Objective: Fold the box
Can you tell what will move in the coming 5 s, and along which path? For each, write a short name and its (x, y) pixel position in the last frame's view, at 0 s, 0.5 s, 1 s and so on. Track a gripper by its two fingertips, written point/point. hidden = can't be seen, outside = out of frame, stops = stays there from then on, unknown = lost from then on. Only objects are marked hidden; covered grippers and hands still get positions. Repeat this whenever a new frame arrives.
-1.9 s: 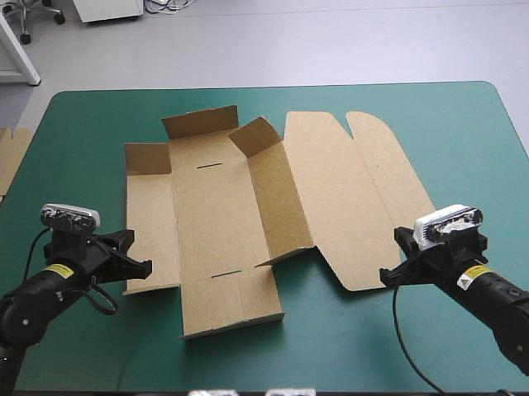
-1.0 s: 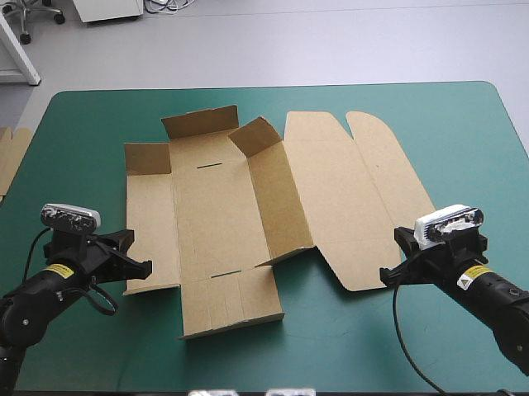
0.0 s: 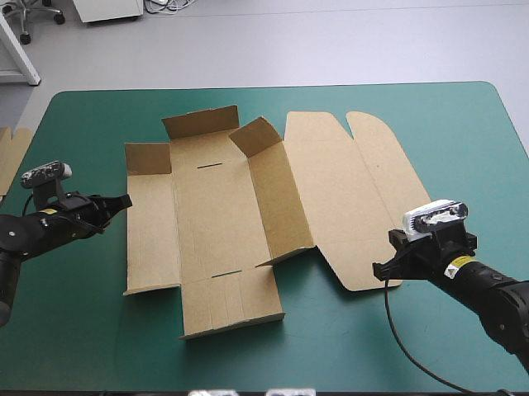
brown cardboard box: (269, 211) (269, 211) (269, 211) (269, 211) (269, 211) (269, 211) (270, 211) (271, 208) (272, 209) (288, 246) (282, 248)
left gripper: (112, 202)/(116, 209) (129, 222)/(130, 230) (130, 224)/(132, 232) (130, 226)/(129, 235) (129, 228)/(119, 242) (137, 234)/(129, 248) (169, 237)/(162, 250) (169, 235)/(167, 239) (162, 210)/(160, 213) (180, 204)/(176, 202) (181, 186)/(177, 184)
right gripper: (389, 237)/(393, 231) (389, 240)/(393, 233) (392, 242)/(396, 236) (395, 244)/(399, 238) (398, 244)/(402, 238) (399, 244)/(403, 238) (399, 244)/(403, 238) (399, 245)/(403, 239) (400, 247)/(404, 241) stops

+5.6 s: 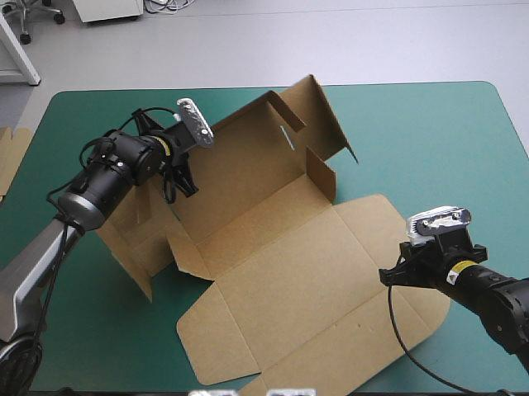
brown cardboard box: (275, 250) (266, 261) (256, 272) (250, 281) (248, 281) (248, 280) (247, 282) stops
left gripper: (182, 166)/(179, 162) (188, 171)/(186, 167) (194, 176)/(193, 172) (197, 188)/(195, 184) (201, 189)/(200, 185) (201, 189)/(200, 185) (199, 195)/(199, 191) (198, 201)/(198, 197) stops
right gripper: (400, 248)/(404, 243) (399, 248)/(403, 243) (398, 248)/(402, 242) (397, 245)/(401, 239) (398, 209)/(402, 203) (377, 155)/(380, 149) (363, 145)/(366, 139) (349, 138)/(352, 133) (344, 146)/(347, 141) (340, 161)/(343, 157) (340, 172)/(344, 168)

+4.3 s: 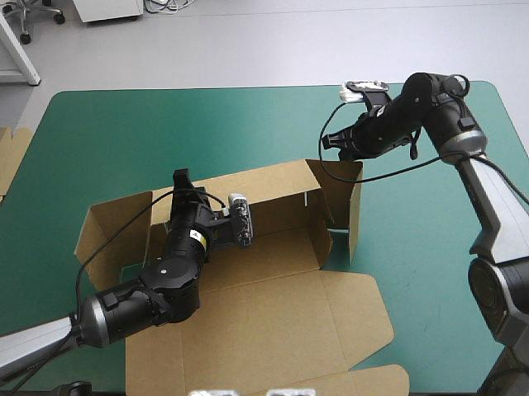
right gripper: (340, 158)/(343, 154) (340, 169)/(344, 165) (338, 183)/(341, 179) (331, 201)/(335, 196) (325, 212)/(328, 207) (318, 223)/(321, 218) (314, 230)/(316, 225) (313, 230)/(315, 225) (311, 229)/(312, 224) (303, 225)/(311, 217) (297, 221)/(318, 210)

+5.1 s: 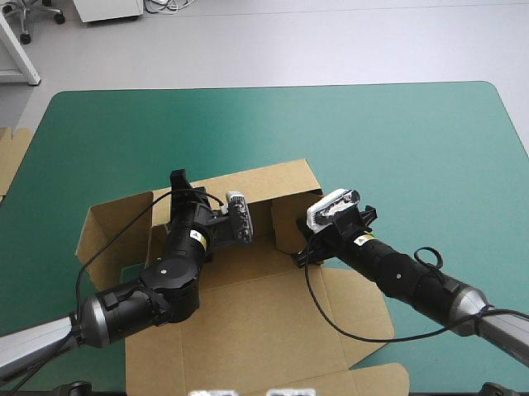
brown cardboard box: (239, 287) (239, 286) (239, 286) (240, 286) (240, 286) (241, 286) (241, 286) (238, 281) (244, 276) (262, 274) (273, 271)
left gripper: (198, 202)/(198, 198) (198, 202)/(198, 198) (198, 202)/(198, 198) (200, 208)/(199, 191) (206, 233)/(203, 198) (215, 246)/(213, 205) (208, 221)/(181, 181) (149, 191)/(123, 168) (108, 170)/(91, 161) (97, 157)/(92, 157) (81, 150)/(85, 156)
right gripper: (298, 221)/(319, 210) (299, 217)/(320, 207) (305, 218)/(314, 212) (308, 217)/(313, 213) (308, 217)/(312, 214) (308, 217)/(312, 214) (308, 217)/(312, 214) (310, 205)/(314, 201) (318, 195)/(322, 191) (333, 189)/(337, 186) (343, 184)/(347, 181)

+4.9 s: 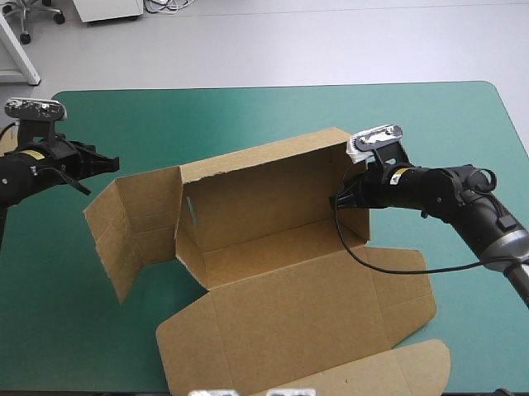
brown cardboard box: (274, 272) (270, 268) (268, 258) (279, 259) (284, 266) (290, 269) stops
left gripper: (89, 148)/(93, 154) (59, 154)/(64, 160) (48, 159)/(52, 165) stops
right gripper: (344, 186)/(348, 182) (341, 180)/(346, 176) (340, 169)/(345, 167) (344, 176)/(349, 173) (340, 188)/(345, 186) (328, 182)/(333, 180) (319, 165)/(327, 162) (324, 158)/(342, 155) (315, 166)/(336, 164) (309, 177)/(334, 171) (312, 185)/(328, 179)

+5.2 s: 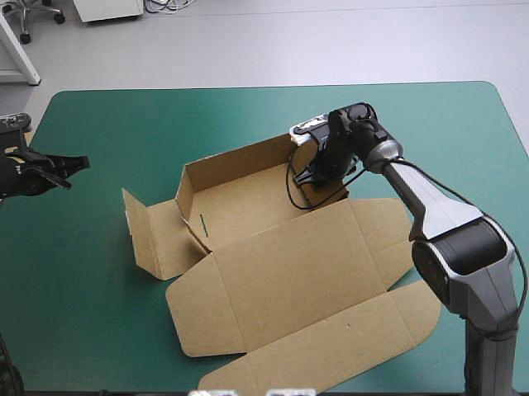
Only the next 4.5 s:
brown cardboard box: (289, 265) (302, 254) (312, 212) (296, 208) (277, 208) (271, 213) (275, 222) (294, 235) (294, 238) (300, 241)
left gripper: (46, 158)/(50, 164) (45, 158)/(49, 163) (47, 156)/(51, 162) (70, 153)/(74, 159) (110, 166)/(112, 172) (132, 172)/(134, 177) (151, 175)/(152, 180) (165, 174)/(165, 179) (168, 174)/(169, 179) (181, 163)/(182, 168)
right gripper: (316, 187)/(323, 183) (341, 168)/(346, 165) (378, 137)/(383, 135) (377, 127)/(382, 125) (364, 122)/(369, 121) (360, 131)/(365, 129) (357, 140)/(361, 138) (355, 150)/(360, 149) (352, 157)/(357, 155) (349, 159)/(354, 158)

